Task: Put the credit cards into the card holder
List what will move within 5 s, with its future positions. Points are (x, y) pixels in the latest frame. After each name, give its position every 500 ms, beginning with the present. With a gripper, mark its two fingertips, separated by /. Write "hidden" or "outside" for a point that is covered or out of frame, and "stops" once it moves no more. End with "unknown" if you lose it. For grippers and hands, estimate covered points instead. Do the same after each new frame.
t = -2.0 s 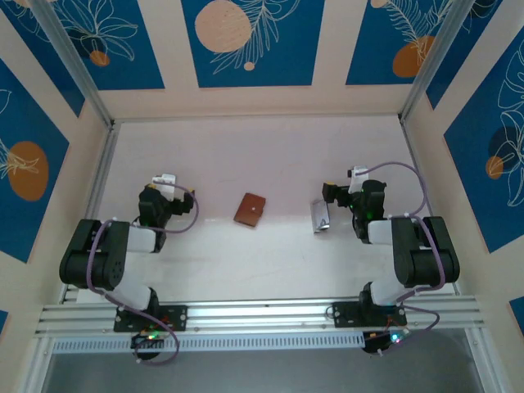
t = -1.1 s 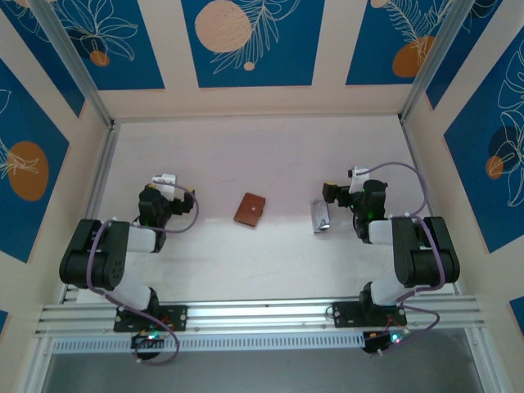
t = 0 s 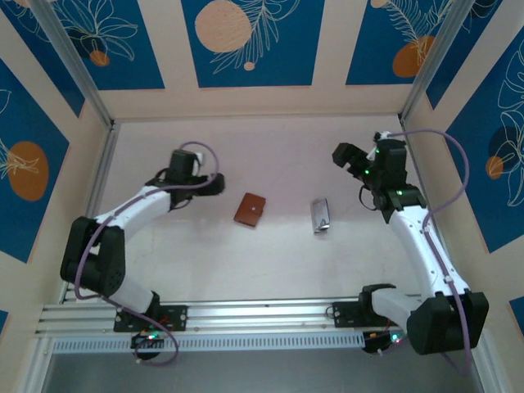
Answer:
brown leather card holder: (250, 210) (254, 211) (258, 212) (261, 212) stops
robot's left gripper: (195, 183)/(219, 181) (240, 209)/(246, 208) (250, 216)/(253, 216) stops
robot's right gripper: (340, 150)/(363, 162) (289, 183)/(302, 185) (265, 196)/(275, 195) (261, 205)/(270, 204) (260, 210)/(271, 208) (263, 211)/(273, 209) (273, 207)/(273, 207) (291, 213)/(297, 213) (272, 191)/(277, 190) (269, 207)/(270, 207) (278, 213)/(279, 213)

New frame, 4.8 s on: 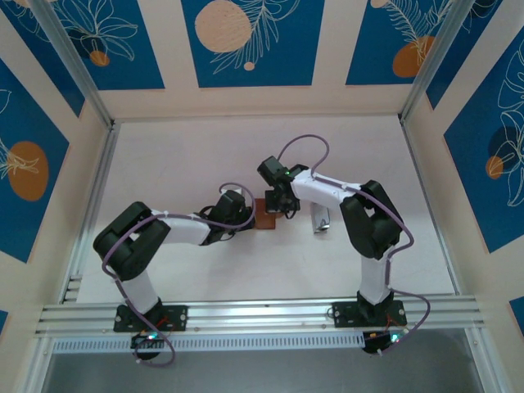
brown leather card holder: (264, 214) (262, 214) (261, 214) (259, 215) (255, 217) (251, 219) (244, 226) (237, 233) (245, 231) (251, 230) (254, 230)
robot's left gripper: (252, 218)/(252, 218) (251, 218)/(252, 218) (250, 219)/(252, 218) (247, 221)/(254, 220) (247, 222)/(259, 220) (239, 231)/(250, 230) (220, 232)/(225, 231) (206, 230)/(211, 228) (220, 233)/(225, 232) (228, 229)/(233, 229) (229, 229)/(234, 229)
robot's right gripper: (278, 209)/(279, 209) (277, 213)/(277, 213) (274, 213)/(274, 213) (269, 209)/(270, 209) (261, 206)/(265, 206) (249, 209)/(252, 210) (239, 218)/(242, 218) (230, 236)/(233, 237) (236, 232)/(238, 233) (249, 230)/(252, 232) (252, 207)/(258, 207)

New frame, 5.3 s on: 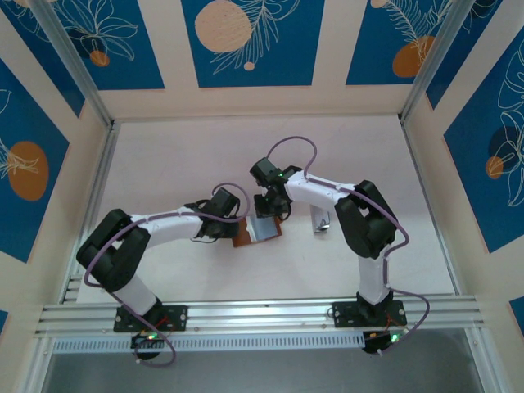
brown leather card holder: (256, 230) (257, 230) (257, 229) (257, 228) (256, 228) (256, 228) (256, 228) (255, 228) (254, 228) (248, 231) (245, 232)
robot's left gripper: (230, 230)/(234, 230) (230, 229)/(234, 229) (230, 229)/(235, 229) (229, 228)/(240, 229) (235, 230)/(249, 233) (244, 233)/(257, 238) (243, 233)/(245, 234) (251, 230)/(251, 230) (252, 231)/(252, 231) (237, 241)/(237, 241) (233, 243)/(234, 243)
robot's right gripper: (262, 215)/(268, 214) (262, 218)/(268, 217) (249, 221)/(256, 222) (244, 223)/(251, 225) (243, 223)/(251, 225) (243, 223)/(251, 225) (243, 223)/(253, 226) (251, 218)/(264, 220) (254, 216)/(263, 218) (251, 206)/(260, 209) (251, 225)/(251, 225)

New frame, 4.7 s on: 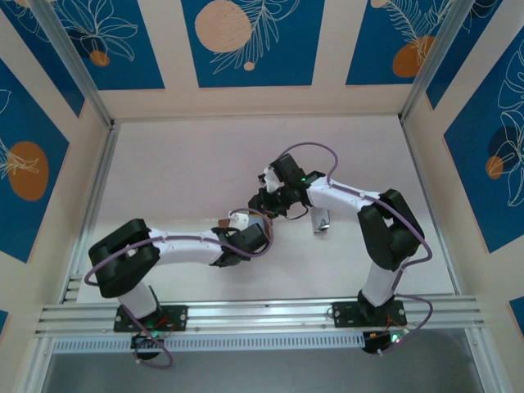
brown leather card holder: (246, 232) (245, 232) (245, 232) (244, 232) (249, 231) (256, 230) stops
robot's left gripper: (236, 242)/(236, 242) (232, 242)/(234, 242) (214, 241)/(222, 241) (217, 218)/(226, 219) (233, 227)/(238, 228) (239, 231)/(243, 232) stops
robot's right gripper: (248, 214)/(253, 215) (254, 231)/(254, 231) (254, 230)/(254, 230) (255, 230)/(255, 230) (257, 229)/(257, 229) (270, 229)/(270, 229) (272, 227)/(272, 227) (279, 201)/(282, 201) (322, 199)/(327, 201) (324, 203)/(329, 204) (322, 205)/(328, 206)

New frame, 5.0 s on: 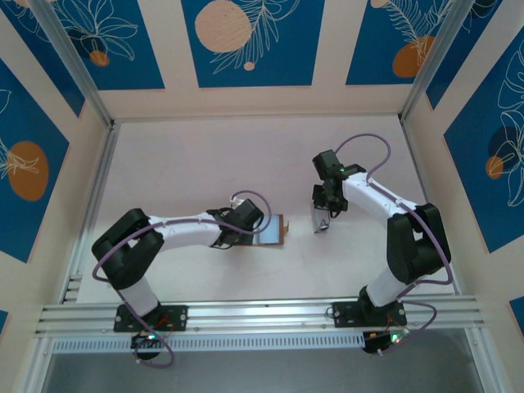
silver credit card: (321, 214) (321, 214) (321, 214) (321, 214) (321, 214) (320, 214) (319, 215) (316, 217) (302, 217) (286, 218) (270, 218)
robot's right gripper: (322, 205)/(328, 206) (320, 207)/(326, 207) (322, 206)/(328, 206) (321, 206)/(327, 207) (323, 206)/(329, 206) (322, 207)/(328, 207) (319, 208)/(324, 208) (315, 210)/(319, 210) (317, 209)/(318, 209) (295, 199)/(295, 199) (267, 213)/(267, 213)

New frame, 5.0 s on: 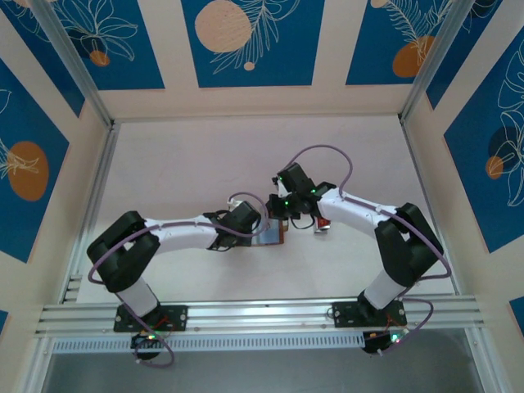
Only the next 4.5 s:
brown leather card holder: (259, 230) (258, 230) (257, 231) (254, 232) (251, 234) (248, 235) stops
silver credit card: (270, 218) (267, 223) (264, 227) (260, 229) (257, 230) (252, 232) (249, 234) stops
robot's left gripper: (240, 233)/(242, 233) (240, 234)/(242, 234) (240, 234)/(242, 234) (239, 234)/(240, 234) (235, 235)/(237, 235) (228, 233)/(232, 233) (225, 236)/(225, 236) stops
robot's right gripper: (267, 213)/(268, 213) (262, 219)/(263, 219) (261, 221)/(261, 221) (260, 224)/(260, 224) (255, 226)/(255, 226) (251, 229)/(251, 229) stops

